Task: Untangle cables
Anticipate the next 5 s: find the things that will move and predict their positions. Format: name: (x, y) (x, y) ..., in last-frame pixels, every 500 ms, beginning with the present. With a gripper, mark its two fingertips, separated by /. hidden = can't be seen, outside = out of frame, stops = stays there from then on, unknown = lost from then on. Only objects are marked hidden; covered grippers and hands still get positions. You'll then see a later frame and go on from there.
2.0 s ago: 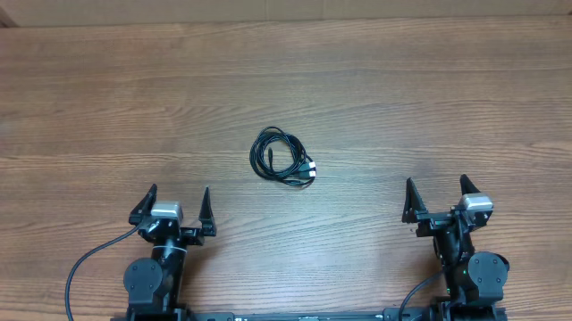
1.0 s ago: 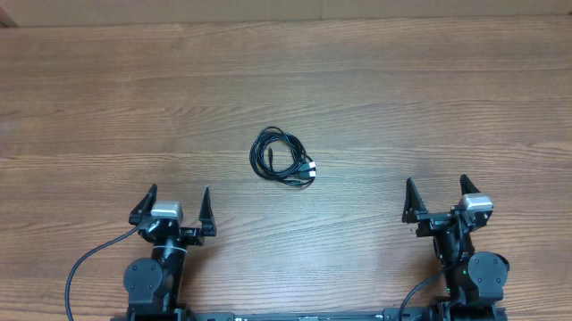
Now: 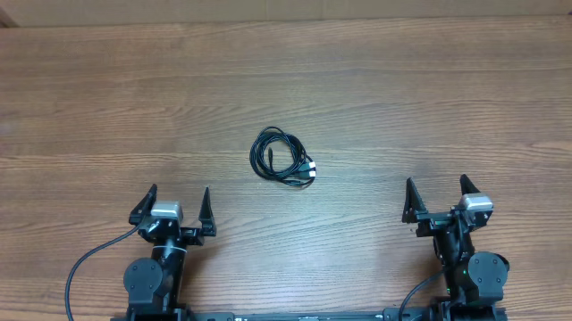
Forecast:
robot's right gripper: (412, 181)/(459, 177) (412, 181)/(459, 177) (412, 181)/(459, 177) (412, 181)/(459, 177) (412, 181)/(459, 177) (412, 180)/(460, 177) (413, 182)/(460, 179) (415, 183)/(462, 182) (421, 180)/(470, 180) (421, 179)/(468, 182) (420, 170)/(466, 176)

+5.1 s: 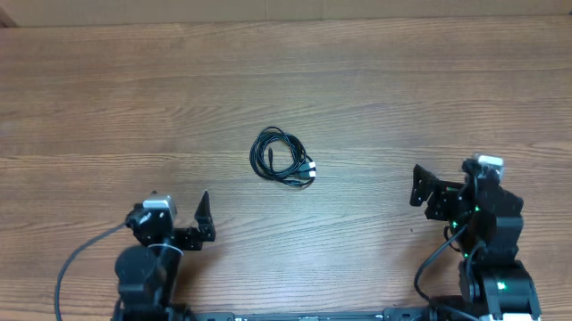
black cable: (281, 158) (281, 158) (281, 158) (281, 158) (281, 158) (281, 158) (284, 158) (291, 150) (299, 140) (314, 135) (324, 135)
black cable with silver plug: (282, 157) (282, 157) (282, 157) (282, 157) (282, 157) (282, 157) (284, 158) (292, 151) (300, 143) (316, 139) (327, 141)
robot's left gripper: (158, 195)/(205, 194) (155, 172)/(203, 168) (170, 145)/(214, 141) (210, 128)/(255, 136) (234, 141)/(265, 146) (243, 145)/(265, 149) (251, 151)/(267, 154) (271, 156)/(271, 156) (292, 123)/(292, 123) (317, 124)/(318, 124) (330, 120)/(330, 120)
robot's right gripper: (418, 169)/(464, 175) (413, 169)/(458, 174) (402, 154)/(445, 153) (400, 143)/(443, 147) (390, 145)/(430, 148) (392, 145)/(432, 148) (391, 146)/(431, 150) (369, 144)/(408, 144) (335, 155)/(365, 152) (326, 142)/(353, 139) (344, 134)/(346, 134)

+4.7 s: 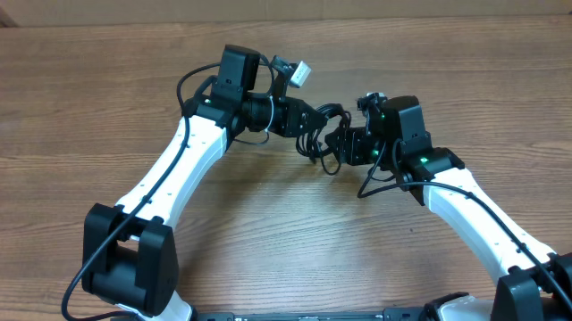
black cable: (322, 134) (326, 136) (325, 126) (325, 142) (328, 149) (339, 143) (339, 144) (363, 142) (363, 139) (323, 170) (305, 192)
black cable with silver plug: (324, 138) (329, 143) (327, 131) (329, 146) (331, 151) (342, 145) (342, 148) (361, 141) (361, 136) (329, 165) (314, 185)
robot's left gripper: (326, 120)/(326, 120) (322, 119)/(322, 119) (244, 130)/(245, 130) (273, 126)/(285, 127) (306, 125)/(317, 130) (295, 118)/(309, 122) (313, 130)/(323, 134) (300, 126)/(300, 127) (240, 105)/(240, 105) (254, 110)/(263, 111) (272, 140)/(291, 145)
robot's right gripper: (330, 139)/(352, 137) (348, 137)/(349, 137) (363, 134)/(363, 134) (354, 143)/(354, 143) (350, 145)/(350, 145) (369, 143)/(369, 143) (362, 146)/(362, 146) (387, 150)/(387, 150) (409, 146)/(409, 146) (357, 149)/(381, 150) (366, 147)/(398, 151)

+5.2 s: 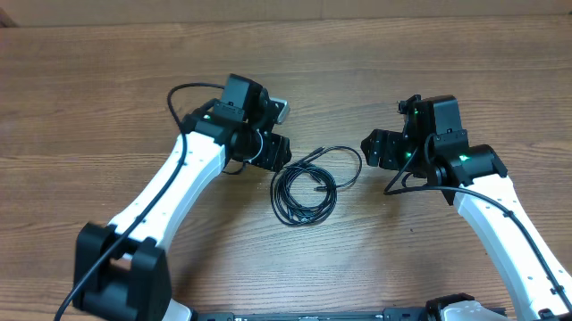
black cable: (305, 192) (305, 192) (305, 193) (306, 187) (289, 151) (275, 124) (288, 165) (289, 181) stops
black cable with silver plug: (314, 185) (314, 185) (314, 185) (310, 179) (291, 149) (277, 130) (299, 178) (305, 196) stops
robot's left gripper: (269, 153)/(288, 159) (273, 170)/(289, 178) (285, 164)/(285, 165) (306, 79)/(306, 79) outside outside (237, 42)/(242, 42) (245, 110)/(273, 108) (289, 145)/(312, 157) (285, 152)/(303, 164) (291, 165)/(292, 165)
robot's right gripper: (366, 146)/(398, 151) (366, 146)/(399, 151) (363, 146)/(399, 151) (349, 152)/(386, 153) (345, 154)/(381, 157) (321, 146)/(354, 141) (326, 161)/(355, 160) (330, 166)/(364, 166) (339, 169)/(375, 170) (361, 160)/(398, 170) (360, 160)/(397, 170)

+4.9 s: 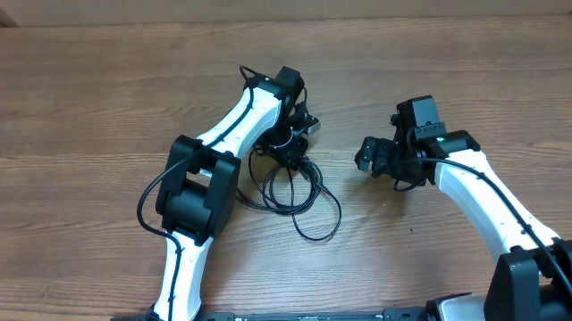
black cable: (287, 182) (299, 171) (308, 154) (291, 142) (308, 138) (323, 142) (312, 153) (306, 138) (299, 105) (302, 138) (304, 157)
black cable with silver plug: (304, 196) (320, 185) (323, 174) (306, 163) (322, 164) (337, 167) (333, 178) (330, 167) (315, 127) (313, 143) (313, 153)
robot's left gripper: (287, 162)/(295, 167) (314, 144)/(314, 144) (332, 115)/(332, 115) (288, 107)/(288, 107) (324, 106)/(324, 106) (297, 109)/(297, 109) (280, 107)/(280, 107) (289, 57)/(289, 57) (277, 28)/(283, 31) (239, 76)/(256, 80) (234, 97)/(251, 97)
robot's right gripper: (360, 160)/(397, 170) (343, 163)/(376, 168) (351, 154)/(356, 154) (384, 148)/(384, 148) (347, 140)/(363, 141) (358, 142)/(358, 142) (363, 144)/(381, 148) (352, 146)/(385, 148) (348, 138)/(383, 137) (347, 139)/(383, 138) (347, 148)/(378, 150)

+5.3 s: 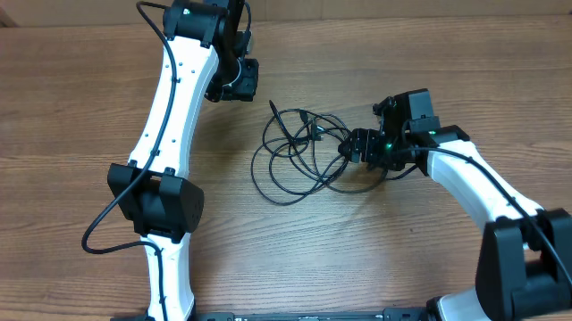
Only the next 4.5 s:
black cable: (304, 157) (304, 157) (304, 157) (309, 158) (314, 158) stops
black cable with silver plug: (313, 153) (313, 153) (313, 153) (311, 149) (347, 110) (391, 62) (451, 78) (504, 121) (507, 136) (509, 147)
robot's right gripper: (342, 150)/(369, 156) (344, 155)/(348, 156) (340, 157)/(341, 158) (321, 131)/(321, 131) (352, 32)/(352, 32) outside outside outside outside outside

